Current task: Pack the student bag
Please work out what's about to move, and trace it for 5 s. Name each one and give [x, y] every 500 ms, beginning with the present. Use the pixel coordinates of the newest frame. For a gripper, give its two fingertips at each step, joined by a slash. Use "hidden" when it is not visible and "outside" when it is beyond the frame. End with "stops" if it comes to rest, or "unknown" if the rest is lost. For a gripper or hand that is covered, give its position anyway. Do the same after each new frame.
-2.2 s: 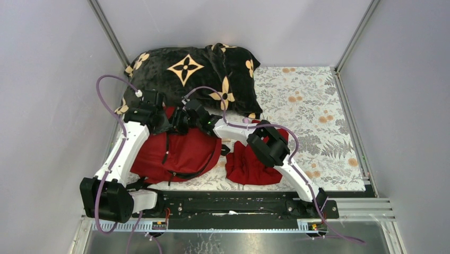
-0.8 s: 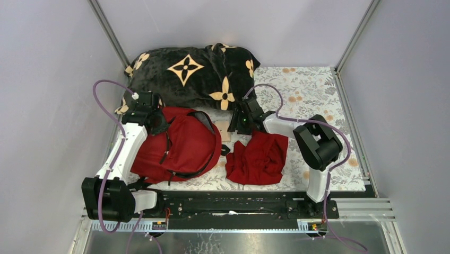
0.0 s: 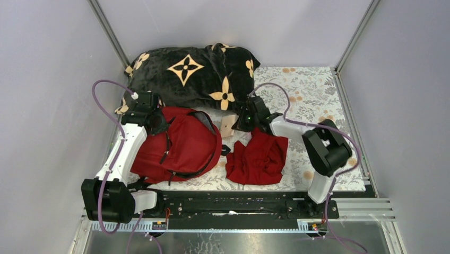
tan wallet: [228, 126] [210, 117] [188, 125] [172, 128] hidden hidden hidden hidden hidden hidden hidden
right gripper: [232, 126]/[233, 128] [217, 117]/[218, 119] [194, 124]/[195, 126] [176, 127]/[177, 129] [171, 128]/[174, 136] [200, 118]/[207, 125] [231, 126]/[240, 126] [237, 130]/[248, 128] [235, 131]/[245, 128] [233, 133]/[243, 129] [231, 135]/[242, 131]

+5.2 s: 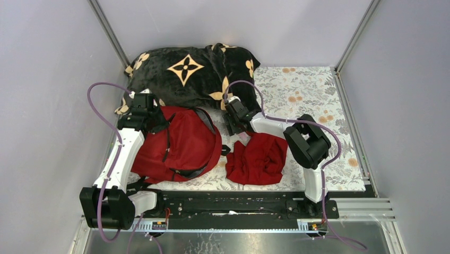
pink tube: [241, 134] [240, 135] [239, 133] [214, 123] [175, 134] [170, 132] hidden hidden hidden hidden hidden
left gripper: [166, 128]/[169, 126] [166, 128]/[169, 126] [166, 128]/[169, 126] [165, 128]/[168, 126] [164, 128]/[167, 126] [164, 128]/[167, 125] [164, 127]/[167, 125] [165, 130]/[170, 126] [167, 131]/[175, 125] [167, 132]/[177, 125] [173, 134]/[182, 128]
right gripper: [231, 135]/[241, 131] [231, 137]/[240, 133] [233, 133]/[238, 131] [212, 123]/[217, 124] [172, 131]/[177, 131] [169, 126]/[174, 129] [168, 124]/[176, 129] [182, 118]/[191, 123] [202, 121]/[210, 124] [202, 136]/[209, 138] [201, 144]/[208, 145]

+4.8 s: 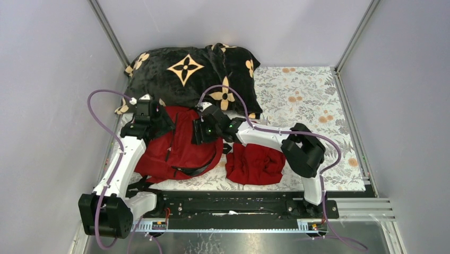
red backpack: [179, 145] [179, 145] [179, 145] [179, 145] [181, 146] [196, 147] [201, 147] stops
left gripper: [166, 133]/[175, 127] [181, 135]/[190, 129] [167, 127]/[177, 121] [167, 131]/[174, 128] [180, 132]/[186, 130] [202, 132]/[207, 130] [199, 144]/[206, 142] [197, 161]/[205, 159] [197, 164]/[204, 162] stops
right gripper: [193, 143]/[201, 144] [209, 146]/[216, 146] [218, 148]/[223, 147] [218, 148]/[222, 147] [222, 149]/[226, 149] [240, 145]/[244, 145] [236, 134]/[243, 137] [227, 140]/[235, 144] [218, 147]/[228, 150] [213, 156]/[223, 158] [215, 162]/[223, 168]

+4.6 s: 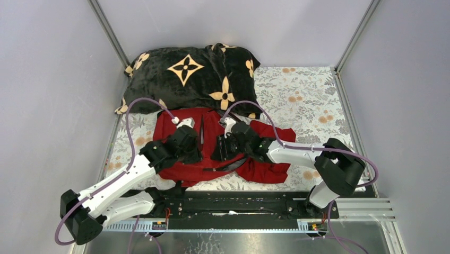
left gripper: [195, 163]/[202, 159] [198, 165]/[203, 160] [198, 163]/[203, 159] [200, 157]/[204, 153] [200, 147]/[205, 143] [197, 144]/[203, 141] [188, 135]/[198, 129] [165, 134]/[176, 126] [163, 140]/[175, 132] [166, 141]/[177, 134] [169, 140]/[182, 134]
right gripper: [212, 158]/[221, 161] [217, 163]/[224, 170] [210, 157]/[217, 167] [207, 156]/[212, 161] [205, 152]/[210, 158] [206, 153]/[211, 159] [214, 165]/[220, 171] [192, 161]/[198, 168] [177, 165]/[182, 170] [170, 160]/[176, 164] [186, 145]/[193, 154]

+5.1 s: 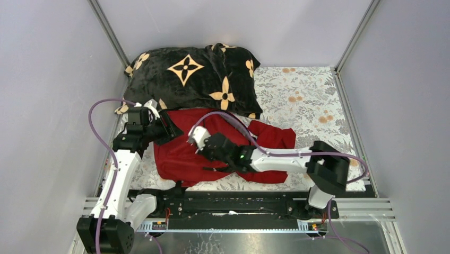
left gripper: [170, 140]/[183, 133] [183, 147]/[197, 141] [198, 158]/[208, 154] [198, 157]/[205, 153] [195, 144]/[203, 139] [201, 133]/[210, 130] [203, 134]/[210, 133] [201, 134]/[206, 132] [195, 131]/[200, 128] [194, 127]/[202, 123] [189, 153]/[198, 145]
right gripper: [190, 142]/[197, 152] [209, 144]/[216, 151] [207, 145]/[215, 152] [209, 145]/[216, 152] [209, 147]/[215, 153] [209, 149]/[214, 154] [208, 150]/[213, 154] [206, 152]/[211, 156] [204, 155]/[208, 159] [203, 155]/[208, 160] [200, 142]/[207, 146]

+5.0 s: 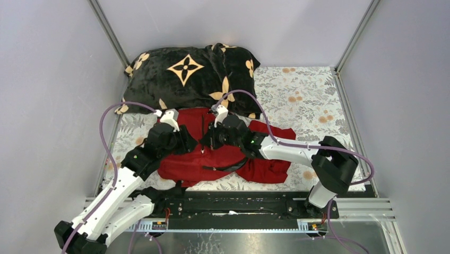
left gripper: [188, 152]/[198, 144] [199, 162]/[206, 155] [200, 162]/[205, 157] [201, 163]/[207, 158] [206, 163]/[214, 160] [204, 162]/[209, 160] [202, 163]/[207, 161] [202, 166]/[207, 162] [202, 168]/[207, 164] [202, 169]/[208, 165] [204, 158]/[214, 154]
right gripper: [200, 142]/[207, 147] [204, 140]/[209, 144] [205, 140]/[210, 144] [206, 140]/[211, 144] [208, 139]/[213, 143] [208, 138]/[212, 143] [207, 132]/[210, 135] [205, 122]/[209, 126] [206, 113]/[209, 116] [204, 111]/[208, 114] [212, 114]/[220, 118]

